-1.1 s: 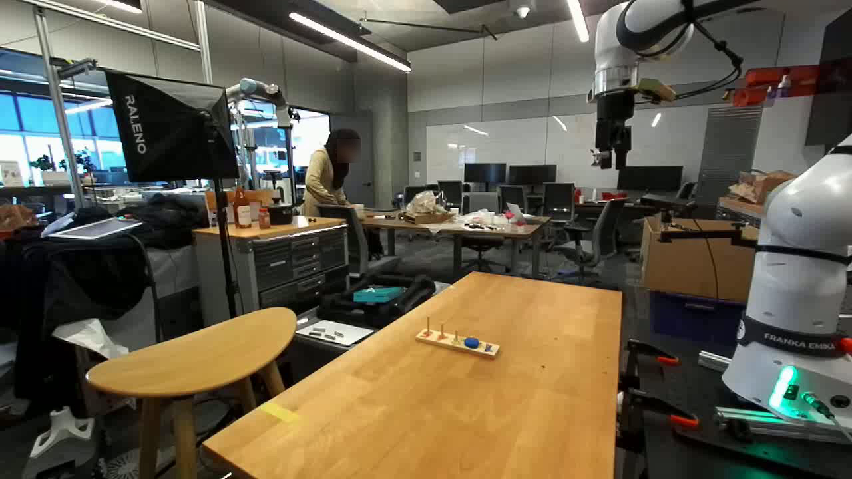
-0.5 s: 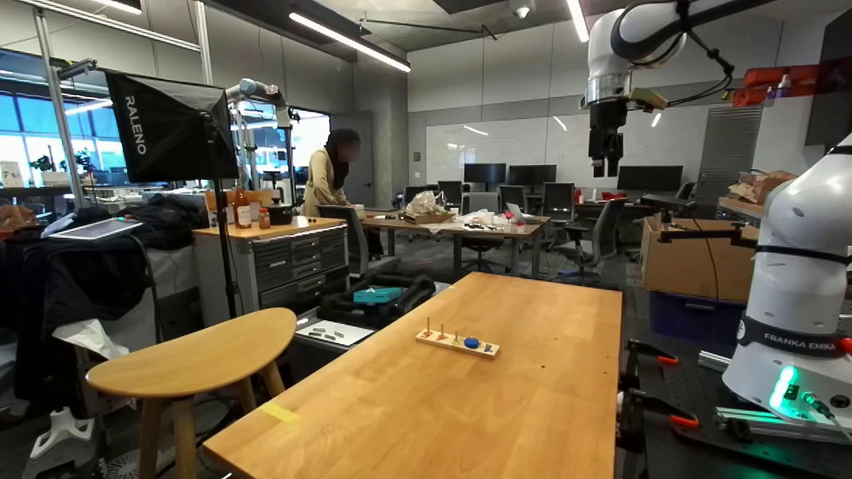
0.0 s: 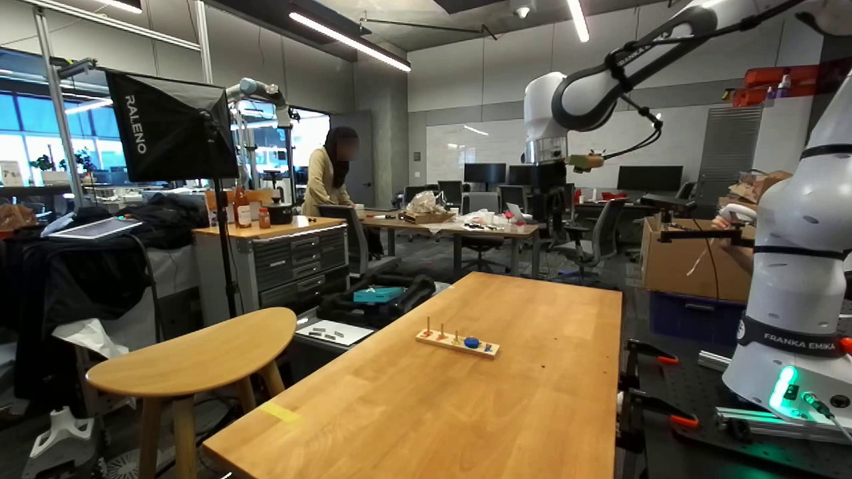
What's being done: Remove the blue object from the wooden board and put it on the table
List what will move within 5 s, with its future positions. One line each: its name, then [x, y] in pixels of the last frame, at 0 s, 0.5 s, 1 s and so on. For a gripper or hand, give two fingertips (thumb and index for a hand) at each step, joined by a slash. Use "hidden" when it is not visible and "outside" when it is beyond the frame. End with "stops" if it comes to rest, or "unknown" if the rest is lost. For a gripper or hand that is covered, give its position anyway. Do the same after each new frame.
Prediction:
blue disc: [471, 342] [471, 342] [471, 342] [471, 342] [471, 342] [472, 339] [469, 335] [463, 318] [480, 319] [489, 321] [489, 324]
human hand with controller: [723, 214]/[715, 221] [701, 225]/[692, 232] [679, 237]/[670, 243] [678, 244]/[668, 252] [679, 247]/[670, 257] [681, 245]/[671, 255] [686, 237]/[676, 243] [699, 237]/[689, 245] [693, 257]/[683, 265] [690, 267]/[679, 275] outside
gripper: [557, 230]/[546, 238] [520, 283]/[507, 295] [491, 312]/[477, 326] [480, 323]/[466, 338] [485, 330]/[471, 345] [480, 337]/[472, 345] [477, 334]/[470, 341] [469, 316]/[462, 322] [486, 307]/[478, 314] [498, 320]/[490, 327] [491, 290]/[475, 303]

